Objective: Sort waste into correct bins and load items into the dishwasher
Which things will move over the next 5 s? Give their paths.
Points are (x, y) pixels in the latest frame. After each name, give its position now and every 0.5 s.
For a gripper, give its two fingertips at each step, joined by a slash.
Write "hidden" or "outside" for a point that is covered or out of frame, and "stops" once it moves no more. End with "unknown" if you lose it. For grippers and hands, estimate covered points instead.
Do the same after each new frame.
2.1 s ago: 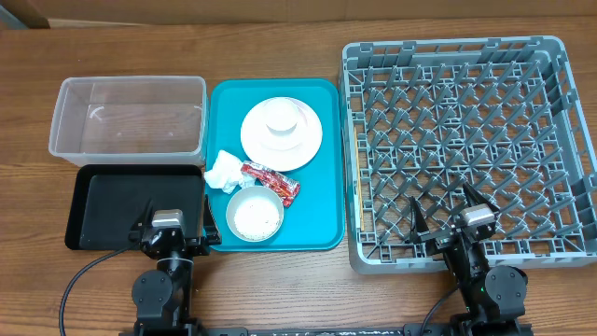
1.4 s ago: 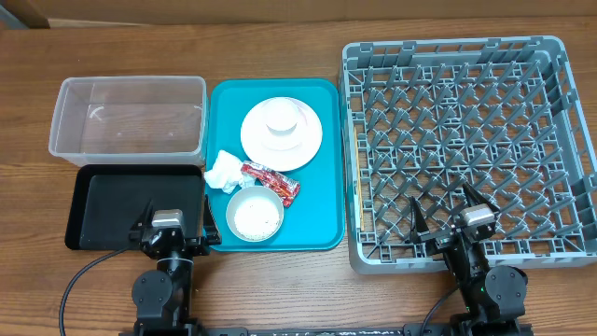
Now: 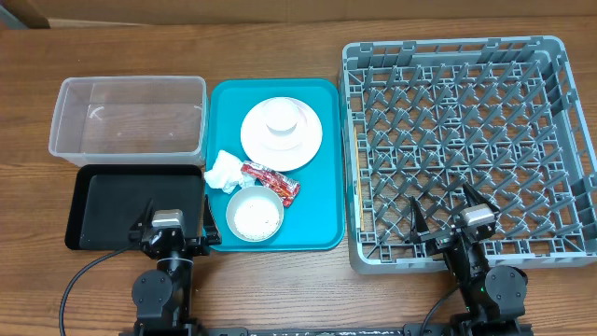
robot's left gripper: (154, 200)/(205, 197) (156, 200)/(206, 197) (182, 194)/(224, 197) (190, 185)/(237, 184) (216, 181)/(227, 178) (212, 177)/(212, 177) (209, 171)/(225, 170) (215, 173)/(231, 171) (218, 180)/(235, 179) (218, 178)/(238, 176) (220, 176)/(240, 175)

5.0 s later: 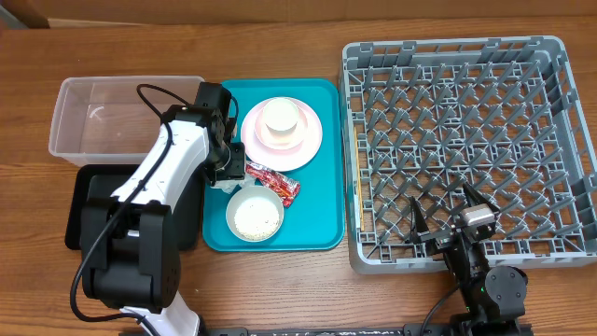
crumpled white napkin: (228, 173) (228, 173) (229, 174) (229, 175) (229, 176) (229, 177) (230, 166) (230, 146) hidden (171, 128) (170, 127)
robot's left gripper: (220, 176)/(240, 175) (220, 175)/(240, 174) (228, 179)/(246, 178) (227, 176)/(248, 175) (226, 175)/(247, 174) (228, 179)/(246, 178) (235, 178)/(235, 178) (214, 122)/(215, 122) (173, 106)/(173, 106) (134, 118)/(172, 109) (233, 137)/(233, 137)

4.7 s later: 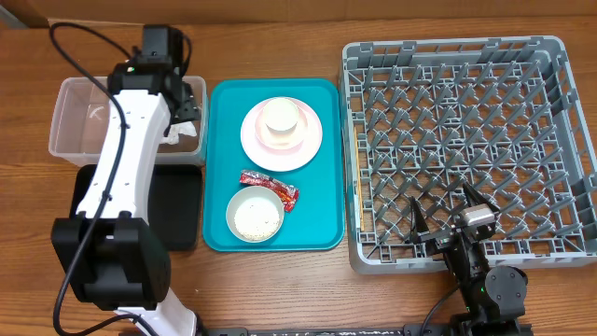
white bowl: (255, 214) (255, 214) (255, 214) (253, 214) (248, 213) (241, 211) (239, 211) (239, 211) (237, 211) (229, 209) (229, 209)
white rice: (256, 217) (256, 217) (256, 217) (254, 217) (249, 216) hidden hidden hidden hidden (231, 213) (231, 213)
robot's left gripper: (143, 118)/(182, 110) (264, 158)/(264, 158) (307, 211)/(309, 211) (286, 223)/(288, 224) (276, 218)/(279, 219) (266, 216)/(272, 218) (265, 215)/(268, 215) (274, 212)/(274, 212) (267, 220)/(267, 220) (263, 209)/(267, 209) (273, 203)/(293, 202)

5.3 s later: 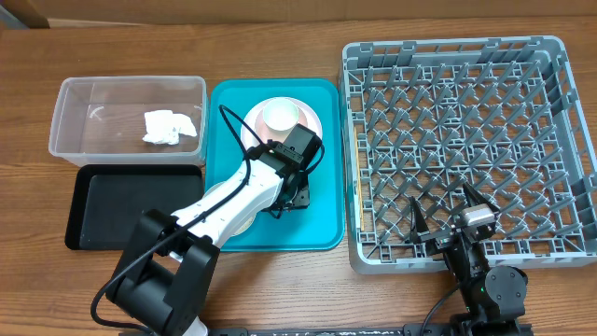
robot's left gripper: (276, 201)/(296, 199) (275, 192)/(296, 189) (270, 187)/(291, 180) (272, 186)/(292, 178) (272, 188)/(290, 180) (273, 194)/(287, 188) (281, 199)/(292, 195) (277, 207)/(289, 203) (283, 208)/(283, 208) (288, 186)/(288, 186) (205, 130)/(205, 130)

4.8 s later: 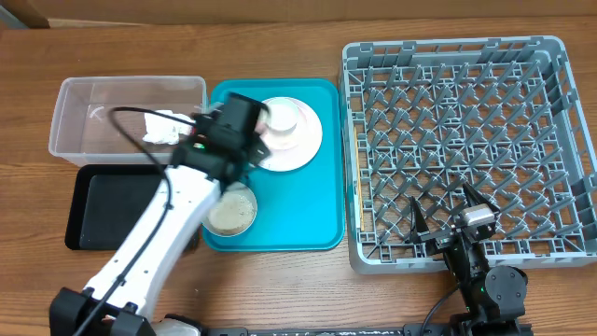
robot's left gripper: (243, 153)/(243, 153) (165, 118)/(165, 118) (156, 137)/(174, 101) (187, 161)/(187, 160) (238, 214)/(239, 214) (266, 224)/(266, 224) (268, 224)/(269, 224) (262, 212)/(268, 212) (257, 208)/(266, 208) (255, 205)/(268, 206) (249, 208)/(260, 208)

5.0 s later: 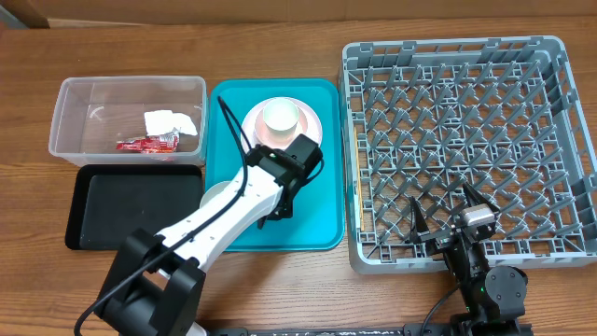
white bowl: (229, 209) (229, 209) (229, 209) (218, 204) (207, 198) (197, 193) (171, 196) (152, 192) (135, 183) (136, 180) (137, 179)
white rice: hidden hidden hidden hidden hidden (198, 199) (167, 203) (150, 208) (138, 218) (140, 222) (140, 222)
robot's left gripper: (249, 208)/(260, 208) (249, 215)/(259, 215) (253, 213)/(259, 213) (257, 214)/(257, 214) (257, 206)/(257, 206) (226, 186)/(226, 186) (174, 178)/(174, 178) (153, 180)/(153, 180) (129, 176)/(129, 176) (125, 169)/(125, 169) (124, 169)/(124, 169)

